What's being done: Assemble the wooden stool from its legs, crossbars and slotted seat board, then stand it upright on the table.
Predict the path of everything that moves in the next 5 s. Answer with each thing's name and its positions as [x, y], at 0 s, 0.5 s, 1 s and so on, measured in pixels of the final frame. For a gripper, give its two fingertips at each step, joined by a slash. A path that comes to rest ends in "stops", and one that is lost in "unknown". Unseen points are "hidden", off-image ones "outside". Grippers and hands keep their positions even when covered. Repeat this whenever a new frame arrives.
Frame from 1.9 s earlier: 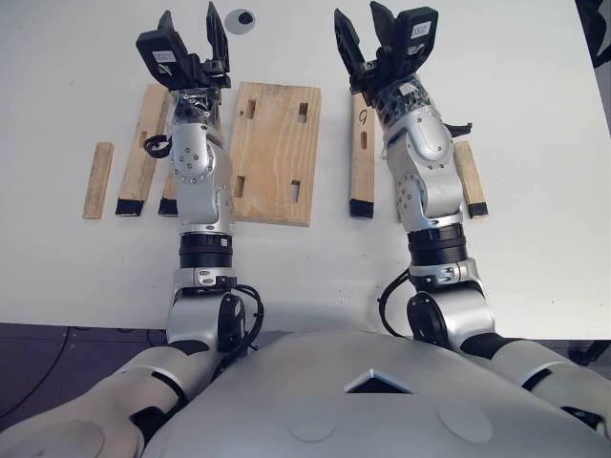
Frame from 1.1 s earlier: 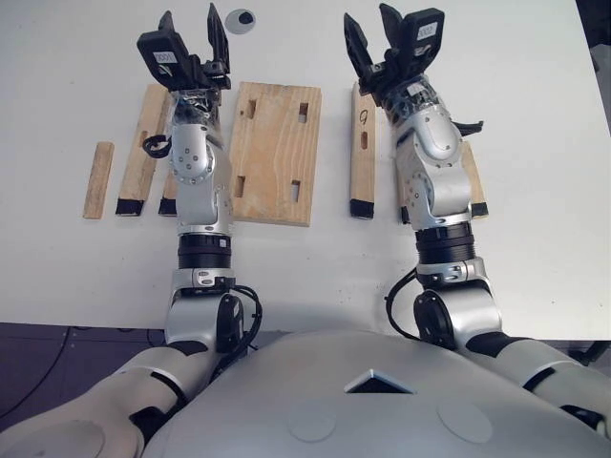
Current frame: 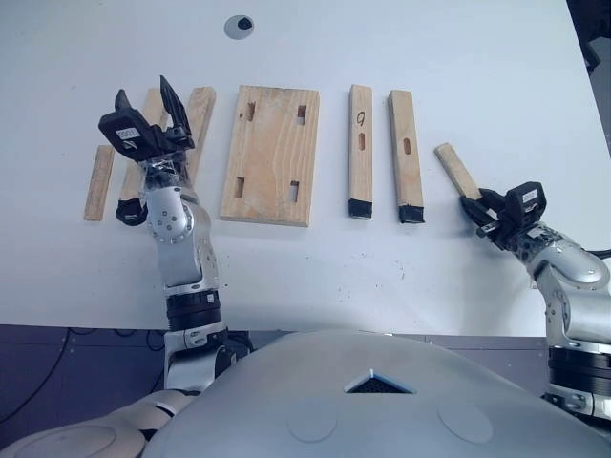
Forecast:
wooden crossbar with black tape: [461, 177] [361, 29] [319, 52] [289, 51] [245, 59] [145, 99] [108, 115] [113, 116] [114, 118] [114, 121] [116, 99]
wooden leg with black tape: [145, 149] [145, 149] [145, 149] [145, 149] [145, 149] [145, 149] [145, 149] [145, 149] [147, 150] [149, 149] [156, 119]
left gripper: [121, 89]/[161, 75] [311, 66]/[337, 59] [313, 32]/[327, 24] [278, 30]/[291, 20] [229, 38]/[241, 27] [130, 86]/[139, 75] [95, 106]/[104, 96] [103, 113]/[115, 104] [112, 143]/[138, 140] [121, 169]/[156, 169] [140, 152]/[168, 149]
right gripper: [460, 197]/[479, 189] [365, 67]/[386, 50] [335, 94]/[353, 73] [338, 101]/[362, 77] [342, 106]/[370, 79] [348, 107]/[376, 81] [350, 109]/[378, 84] [351, 112]/[379, 88] [359, 114]/[388, 91] [366, 113]/[396, 91] [370, 94]/[403, 73]

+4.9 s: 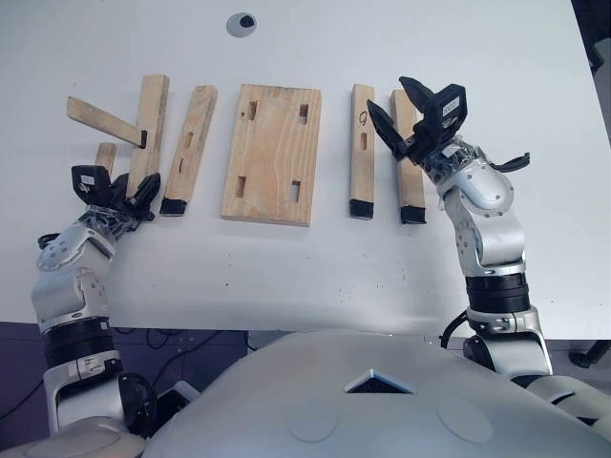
slotted wooden seat board: [273, 154] [273, 154] [273, 154] [273, 154] [273, 154] [273, 153] [274, 150] [275, 147] [277, 144] [280, 136] [283, 129]
wooden crossbar with black tape: [108, 124] [151, 0] [225, 10] [283, 19] [280, 29] [277, 55] [270, 75] [263, 94] [258, 109] stops
wooden leg with black tape: [147, 143] [194, 24] [277, 46] [343, 63] [342, 67] [336, 80] [334, 88] [331, 96] [328, 103] [327, 100] [327, 97]
left gripper: [127, 175]/[158, 173] [192, 60]/[206, 53] [261, 85]/[277, 83] [317, 104]/[334, 107] [312, 110]/[328, 112] [278, 125]/[296, 127] [246, 131]/[265, 134] [214, 137]/[235, 142] [188, 142]/[210, 147] [187, 140]/[208, 144] [185, 137]/[206, 140]
right gripper: [368, 99]/[400, 77] [380, 71]/[413, 53] [366, 44]/[376, 54] [352, 23]/[346, 53] [343, 27]/[342, 49] [331, 55]/[336, 65] [323, 78]/[329, 74] [315, 100]/[322, 84] [308, 118]/[317, 91] [306, 118]/[319, 86] [305, 118]/[322, 81]

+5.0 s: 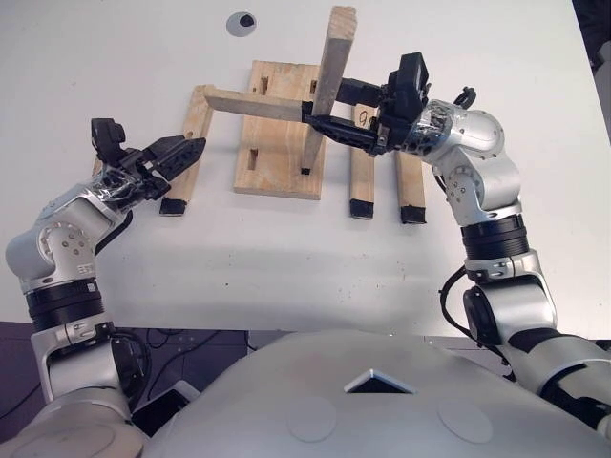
slotted wooden seat board: [283, 129] [282, 128] [282, 128] [290, 131] [305, 137] [303, 137] [301, 137] [288, 145] stops
wooden crossbar with black tape: [260, 106] [260, 111] [261, 117] [273, 126] [296, 138] [294, 139] [292, 139] [288, 150] stops
wooden leg with black tape: [327, 97] [327, 104] [327, 111] [340, 120] [366, 131] [365, 130] [363, 130] stops
wooden leg marked 9: [363, 150] [363, 150] [363, 150] [364, 150] [366, 151] [365, 149] [365, 148] [370, 79] [362, 9] [340, 1] [323, 2]
left gripper: [185, 137]/[206, 140] [187, 140]/[207, 141] [190, 143]/[208, 142] [187, 141]/[203, 138] [180, 133]/[193, 129] [184, 135]/[198, 130] [188, 136]/[203, 131] [185, 55]/[212, 67] outside outside outside
right gripper: [305, 118]/[322, 81] [306, 129]/[319, 92] [307, 139]/[316, 104] [325, 164]/[330, 131] [360, 201]/[362, 171] [356, 189]/[369, 169] [351, 178]/[377, 167] [370, 122]/[392, 106] [356, 22]/[367, 17] [335, 11]/[347, 0] [320, 23]/[336, 0]

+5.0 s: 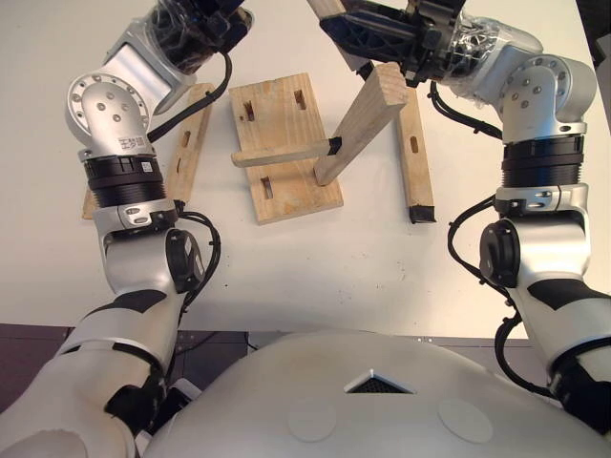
slotted wooden seat board: [284, 148] [284, 148] [284, 148] [284, 148] [284, 148] [287, 150] [292, 153] stops
wooden crossbar with black tape: [287, 153] [287, 153] [287, 153] [287, 153] [287, 153] [292, 154] [299, 157] [302, 157] stops
wooden leg with black tape: [359, 128] [359, 128] [359, 128] [359, 128] [359, 128] [364, 130] [371, 133] [374, 132] [376, 132] [378, 132] [376, 126]
wooden leg marked 9: [323, 2] [244, 35] [204, 77] [191, 120] [183, 139] [189, 146] [201, 155] [215, 154] [228, 153] [242, 153] [236, 151]
left gripper: outside [210, 19]/[229, 37] [219, 65]/[234, 86] [218, 114]/[229, 142] [213, 132]/[223, 164] [220, 140]/[230, 174] [232, 149]/[242, 181] [243, 150]/[252, 183] [254, 151]/[262, 184] [264, 152]/[272, 185] [257, 181]/[267, 207]
right gripper: [320, 23]/[336, 0] [360, 14]/[380, 0] [405, 6]/[424, 2] [416, 22]/[437, 20] [411, 41]/[434, 38] [410, 50]/[433, 47] [409, 57]/[431, 54] [406, 62]/[428, 58] [403, 66]/[426, 62] [401, 71]/[424, 66] [403, 72]/[425, 68]

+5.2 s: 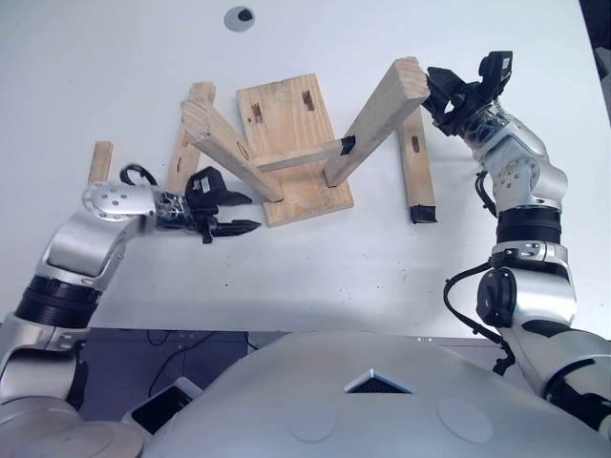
slotted wooden seat board: [293, 150] [292, 151] [295, 166] [289, 179] [285, 177] [293, 165] [305, 149] [306, 149] [312, 149] stops
wooden crossbar with black tape: [304, 155] [301, 156] [341, 149] [357, 133] [352, 121] [340, 84] [327, 40] stops
wooden leg with black tape: [375, 125] [372, 125] [386, 95] [373, 75] [362, 66] [325, 48] [281, 28] [282, 28] [278, 34] stops
wooden leg marked 9: [233, 152] [231, 153] [302, 181] [352, 186] [354, 172] [363, 116] [373, 47] stops
left gripper: [252, 200]/[262, 224] [224, 122]/[240, 166] [295, 120]/[303, 162] [263, 85]/[284, 126] [245, 86]/[259, 131] [261, 111]/[274, 154] [276, 135]/[293, 175] [222, 112]/[245, 151] [238, 143]/[255, 181] [190, 159]/[206, 185] [141, 175]/[158, 189]
right gripper: [406, 72]/[428, 68] [401, 177]/[416, 141] [352, 192]/[361, 150] [362, 210]/[373, 168] [326, 242]/[340, 209] [326, 213]/[348, 188] [346, 158]/[377, 136] [351, 155]/[381, 133] [360, 148]/[390, 127] [376, 132]/[408, 110] [392, 116]/[426, 93]

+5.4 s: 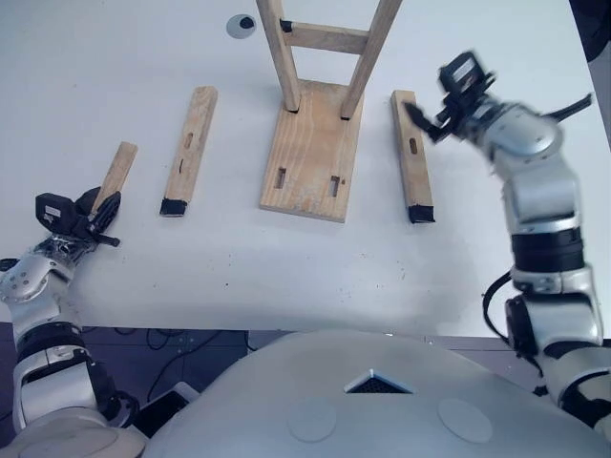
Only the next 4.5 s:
plain wooden crossbar: [113, 179] hidden hidden hidden hidden hidden hidden [458, 114] [452, 116] [446, 115]
left gripper: [102, 187]/[119, 192] outside outside outside outside outside outside [29, 0]/[65, 0] [49, 3]/[80, 0] [56, 9]/[85, 0]
right gripper: [405, 103]/[440, 79] outside outside outside outside outside outside [474, 88]/[485, 97] [462, 92]/[474, 101] [451, 93]/[464, 100]

